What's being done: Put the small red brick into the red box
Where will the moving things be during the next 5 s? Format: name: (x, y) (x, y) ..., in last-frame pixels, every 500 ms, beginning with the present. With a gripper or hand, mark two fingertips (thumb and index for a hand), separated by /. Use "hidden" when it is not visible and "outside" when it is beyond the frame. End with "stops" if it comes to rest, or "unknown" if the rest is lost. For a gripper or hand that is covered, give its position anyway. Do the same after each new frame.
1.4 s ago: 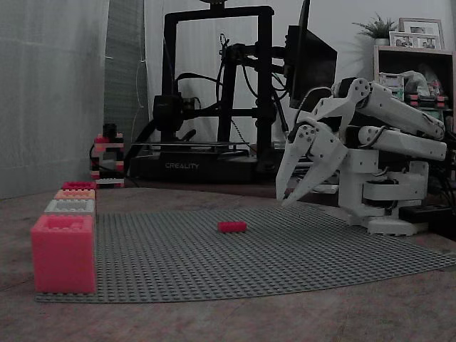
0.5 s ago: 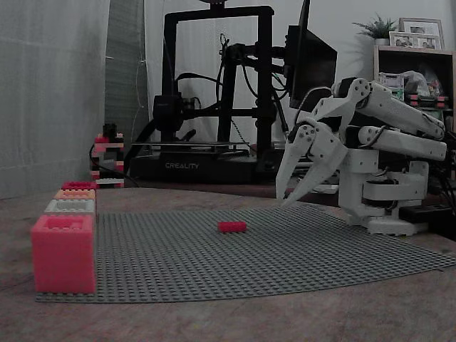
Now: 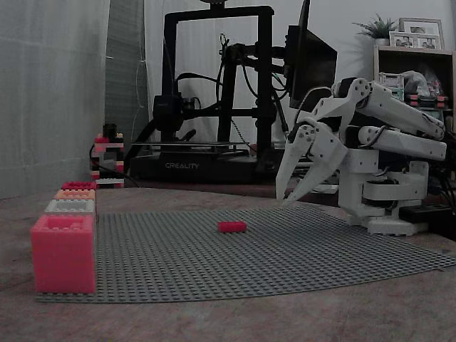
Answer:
small red brick: (232, 227) (232, 227) (232, 227) (232, 227) (232, 227) (232, 227) (232, 227) (231, 225) (221, 221) (167, 187) (117, 160)
human hand: outside outside (445, 125)/(441, 113) (434, 123)/(436, 104) (426, 120)/(423, 101) (423, 115)/(420, 98) (421, 114)/(418, 97) (420, 114)/(417, 97) (419, 114)/(416, 98) (417, 114)/(414, 98) (413, 113)/(408, 100)
gripper: (283, 205)/(283, 205) (286, 207)/(286, 207) (287, 210)/(287, 210) (260, 160)/(260, 159) (246, 187)/(241, 186) (235, 215)/(231, 219) (232, 219)/(229, 223) (231, 228)/(228, 232) (225, 225)/(223, 227) (168, 198)/(162, 195) (117, 166)/(112, 159)

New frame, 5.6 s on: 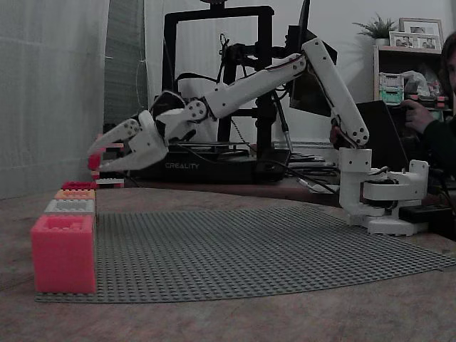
small red brick: (94, 162) (81, 170) (79, 171) hidden hidden hidden hidden hidden hidden hidden hidden
human hand: (406, 117)/(400, 105) (402, 120)/(396, 108) (402, 120)/(396, 108) (410, 115)/(407, 102) (422, 117)/(419, 105) (438, 128)/(435, 120) (444, 142)/(441, 134) (449, 149)/(447, 141) outside outside outside
gripper: (94, 169)/(90, 161) (81, 177)/(76, 169) (80, 179)/(74, 170) (81, 177)/(73, 165) (124, 133)/(124, 133) (229, 182)/(229, 182) (270, 204)/(270, 204) (282, 207)/(282, 207) stops

